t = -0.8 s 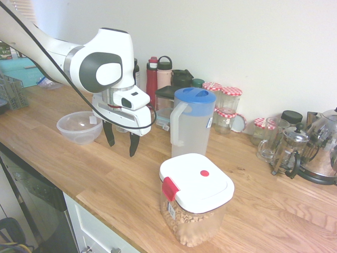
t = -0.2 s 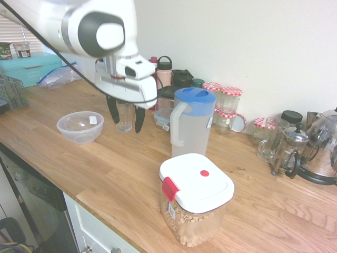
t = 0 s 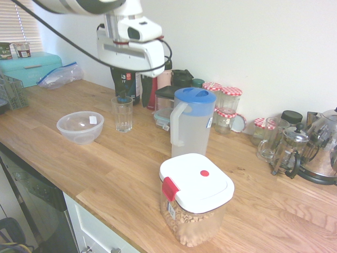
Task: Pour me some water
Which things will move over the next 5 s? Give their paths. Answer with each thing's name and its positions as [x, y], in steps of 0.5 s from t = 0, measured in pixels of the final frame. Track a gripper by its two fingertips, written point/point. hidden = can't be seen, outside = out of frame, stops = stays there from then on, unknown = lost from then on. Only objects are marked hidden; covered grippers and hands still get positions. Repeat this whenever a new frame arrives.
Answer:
translucent pitcher with blue lid: [192, 127] [192, 127] [192, 127] [192, 127] [192, 127] [191, 126] [190, 112] [169, 92] [151, 89] [139, 95] [141, 103]
gripper: [149, 99]/[128, 91] [177, 107]/[155, 98] [190, 123]/[166, 114] [188, 127]/[170, 121] [182, 126]/[173, 123] [178, 124]/[176, 123] [182, 105]/[179, 104] [162, 78]/[159, 78] [140, 73]/[137, 74] [137, 76]/[134, 77] [143, 83]/[141, 84]

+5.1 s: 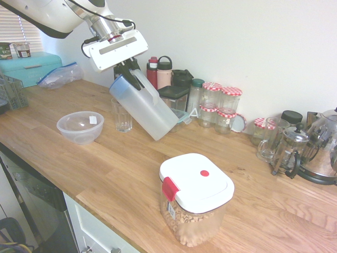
translucent pitcher with blue lid: [144, 105] [148, 102] [149, 100] [148, 105] [148, 100] [150, 81] [177, 90] [190, 102] [196, 111] [196, 117] [189, 124]
gripper: [143, 83]/[141, 85] [145, 81]/[143, 82] [145, 78]/[144, 79] [146, 84]/[144, 85] [146, 79]/[145, 81] [150, 54]/[148, 55] [182, 64]/[179, 65] [185, 91]/[183, 91] [184, 103]/[182, 103] [180, 110]/[178, 109] [175, 115]/[173, 115]

